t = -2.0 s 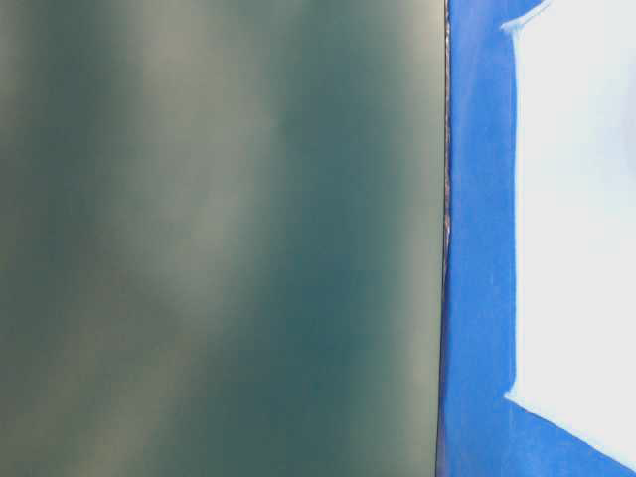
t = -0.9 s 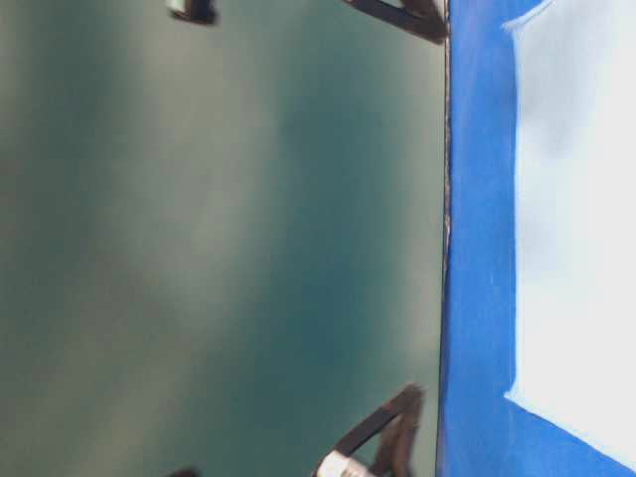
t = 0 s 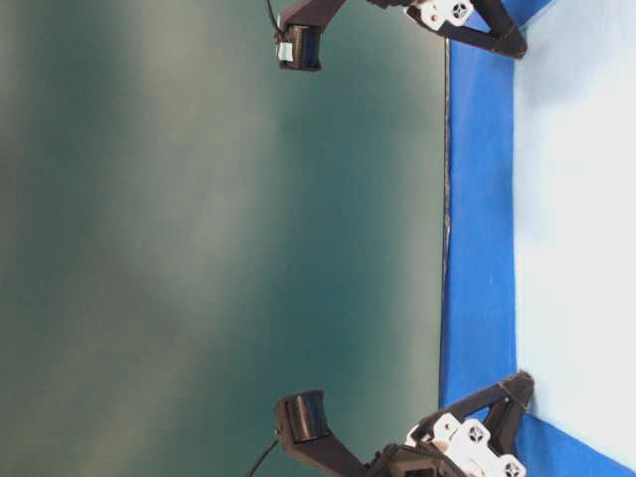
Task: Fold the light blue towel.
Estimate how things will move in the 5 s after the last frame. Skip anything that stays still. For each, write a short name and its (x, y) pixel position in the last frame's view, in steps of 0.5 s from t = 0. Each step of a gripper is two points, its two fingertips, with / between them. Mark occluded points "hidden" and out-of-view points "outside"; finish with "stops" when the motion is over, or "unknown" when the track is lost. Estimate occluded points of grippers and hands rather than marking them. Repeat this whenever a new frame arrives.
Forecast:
light blue towel: (580, 219) (563, 217) (548, 217) (583, 222) (606, 230) (614, 233) stops
left gripper: (525, 374)/(532, 381) (490, 372)/(496, 380) (464, 378)/(471, 385) (557, 417)/(565, 427) (612, 464)/(621, 468) (627, 473)/(634, 475) (628, 450)/(634, 460) (554, 400)/(591, 417) (553, 391)/(595, 407) (577, 408)/(603, 422) (602, 425)/(612, 437)
right gripper: (519, 57)/(526, 50) (488, 46)/(494, 39) (457, 46)/(464, 40) (514, 8)/(522, 7) outside outside outside outside outside outside (601, 3)/(609, 0)

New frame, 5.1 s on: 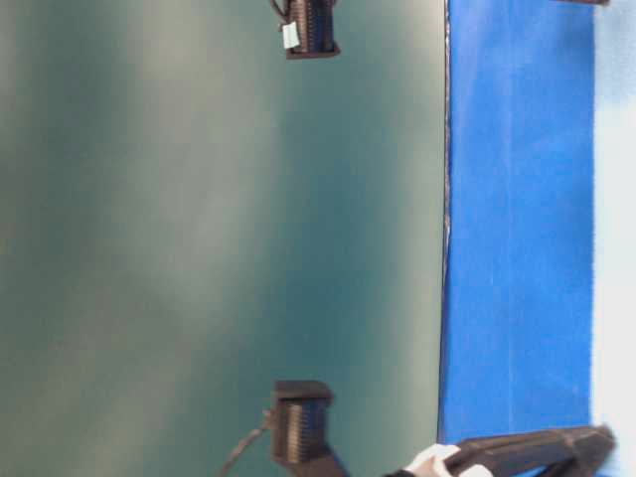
light blue towel: (615, 235) (530, 235) (421, 226) (441, 222) (451, 203) (477, 148) (518, 32) (545, 72) (557, 158) (560, 169) (571, 191)
left gripper: (606, 428)/(613, 439) (451, 427)/(458, 437) (307, 416)/(315, 426) (318, 356)/(328, 368) (319, 199)/(332, 211) (343, 102)/(361, 110) (439, 0)/(460, 0) (547, 76)/(559, 81) (634, 193)/(634, 207) (621, 234)/(631, 266) (510, 357)/(568, 400)
right gripper: (601, 3)/(609, 0) (464, 2)/(472, 0) outside (299, 61)/(308, 55) (280, 186)/(287, 180) (287, 176)/(294, 169) (326, 96)/(333, 89) (368, 136)/(375, 129) (405, 219)/(412, 212) (405, 218)/(413, 211) (382, 177)/(390, 171)

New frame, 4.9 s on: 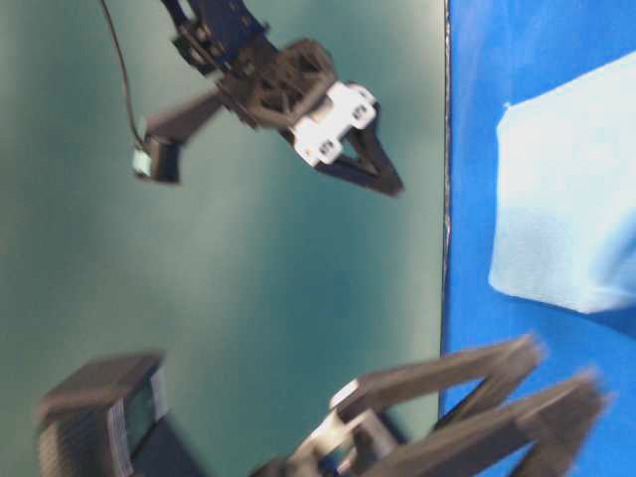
light blue towel: (571, 191) (570, 193) (570, 193) (570, 193) (570, 193) (570, 193) (569, 193) (552, 189) (542, 188) (566, 181) (593, 174)
left gripper: (539, 346)/(604, 388) (353, 418)/(370, 467) (326, 430)/(335, 459) (358, 331)/(368, 337) (444, 297)/(453, 303) (512, 271)/(519, 278) (505, 279)/(512, 285) (472, 280)/(479, 286) (456, 278)/(464, 285) (531, 304)/(542, 314) (605, 323)/(619, 335)
right gripper: (394, 194)/(401, 188) (318, 86)/(328, 79) (325, 26)/(336, 16) (359, 67)/(369, 61) (443, 105)/(451, 98) (510, 135)/(517, 127) (508, 134)/(515, 126) (473, 129)/(479, 121) (450, 123)/(457, 116) (502, 87)/(511, 79) (564, 64)/(574, 53)

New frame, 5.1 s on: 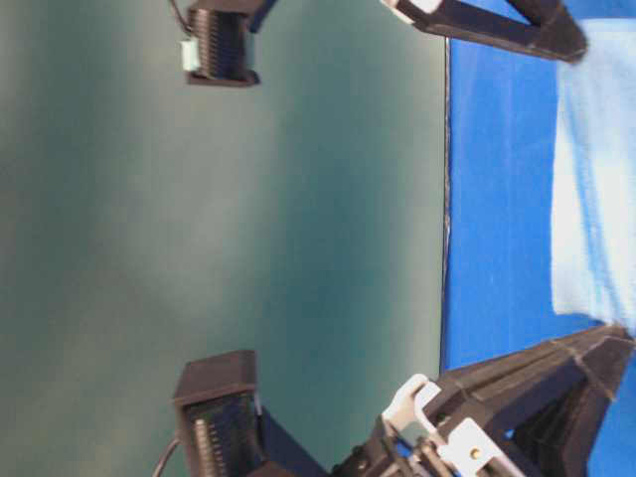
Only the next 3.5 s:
left gripper: (618, 326)/(632, 338) (621, 320)/(634, 350) outside outside outside outside outside outside
right gripper: (575, 61)/(585, 49) (596, 84)/(627, 74) outside outside outside outside outside outside

